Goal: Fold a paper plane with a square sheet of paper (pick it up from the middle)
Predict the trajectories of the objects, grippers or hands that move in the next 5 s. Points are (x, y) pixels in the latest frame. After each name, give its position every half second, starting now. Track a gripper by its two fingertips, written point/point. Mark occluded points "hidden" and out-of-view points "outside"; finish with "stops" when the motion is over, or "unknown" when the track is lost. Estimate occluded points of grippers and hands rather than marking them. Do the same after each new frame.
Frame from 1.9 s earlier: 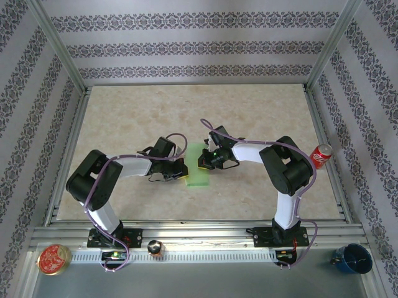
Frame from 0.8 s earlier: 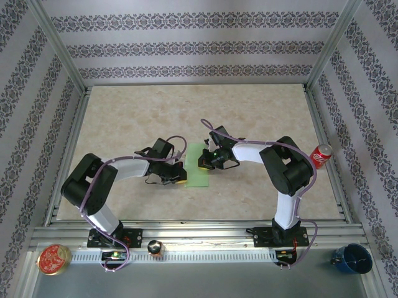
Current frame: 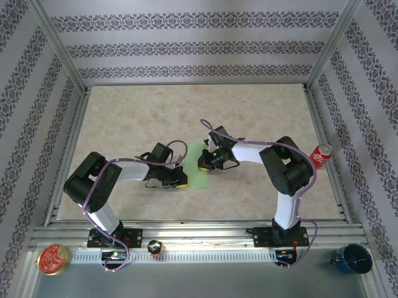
robot's left gripper: (188, 184)/(188, 184) (185, 190)/(185, 190) (186, 169)/(186, 169) (187, 170)/(187, 170) (188, 165)/(188, 165) (188, 162)/(188, 162) (189, 156)/(189, 155) (186, 156)/(186, 156) (186, 153)/(187, 152) (186, 152)/(187, 152) (186, 145)/(187, 144)

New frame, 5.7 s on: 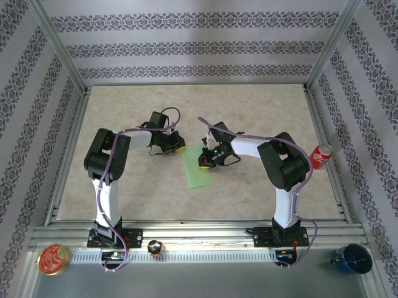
robot's left gripper: (183, 147)/(185, 146) (181, 140)/(183, 139) (188, 156)/(189, 155) (182, 151)/(184, 150) (182, 145)/(183, 144) (190, 158)/(191, 157) (190, 165)/(191, 164) (194, 165)/(195, 165) (192, 175)/(193, 174) (192, 173)/(193, 173) (191, 184)/(192, 183)

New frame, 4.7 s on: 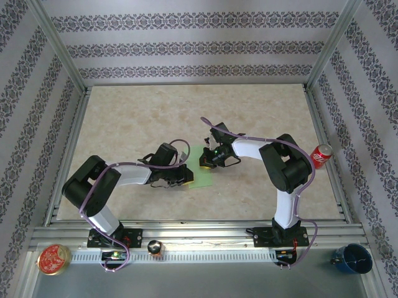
robot's left gripper: (193, 180)/(194, 180) (190, 185)/(192, 185) (189, 183)/(191, 183) (183, 155)/(186, 154) (190, 152)/(192, 151) stops
robot's right gripper: (201, 166)/(201, 166) (201, 166)/(201, 166) (201, 166)/(201, 166) (203, 154)/(205, 155) (209, 167)/(212, 168) (210, 177)/(214, 179) (207, 178)/(212, 180) (205, 175)/(210, 178) (203, 165)/(208, 169) (200, 163)/(205, 167) (201, 162)/(205, 166)

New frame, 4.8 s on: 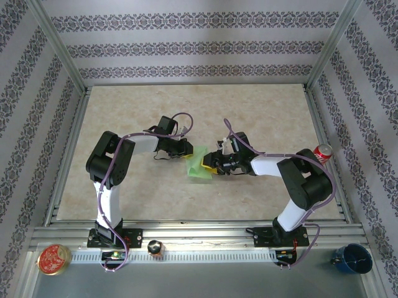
robot's left gripper: (191, 154)/(193, 153) (191, 154)/(193, 153) (191, 154)/(193, 153) (191, 154)/(193, 153) (191, 154)/(193, 154) (192, 151)/(195, 150) (188, 142)/(193, 141) (187, 149)/(192, 148) (194, 171)/(201, 179) (199, 179)/(204, 191) (198, 175)/(203, 185)

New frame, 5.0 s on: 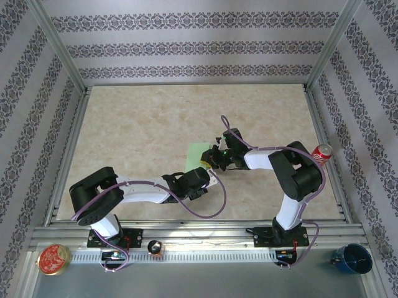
robot's left gripper: (198, 175)/(203, 186) (200, 174)/(203, 182) (201, 176)/(202, 177) (202, 177)/(202, 177) (202, 172)/(203, 172) (203, 171)/(203, 171) (202, 172)/(202, 172) (201, 173)/(202, 173) (200, 174)/(200, 174) (199, 171)/(204, 179) (199, 170)/(206, 183)
robot's right gripper: (200, 160)/(202, 162) (200, 159)/(202, 161) (201, 159)/(202, 161) (201, 157)/(205, 161) (212, 158)/(217, 163) (213, 169)/(215, 170) (208, 162)/(213, 167) (206, 164)/(209, 169) (207, 166)/(207, 167) stops

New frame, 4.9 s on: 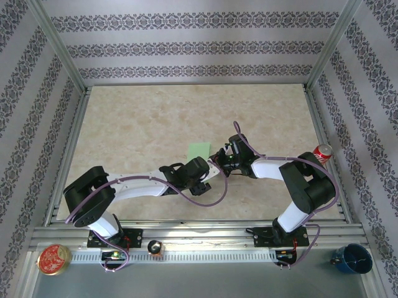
robot's left gripper: (199, 171)/(207, 184) (201, 170)/(205, 176) (203, 174)/(203, 174) (204, 170)/(204, 170) (205, 172)/(206, 172) (205, 172)/(205, 172) (201, 171)/(201, 171) (197, 175)/(198, 176) (197, 173)/(198, 174) stops
robot's right gripper: (206, 164)/(206, 164) (206, 164)/(206, 164) (205, 162)/(207, 165) (218, 163)/(222, 167) (211, 177)/(212, 178) stops

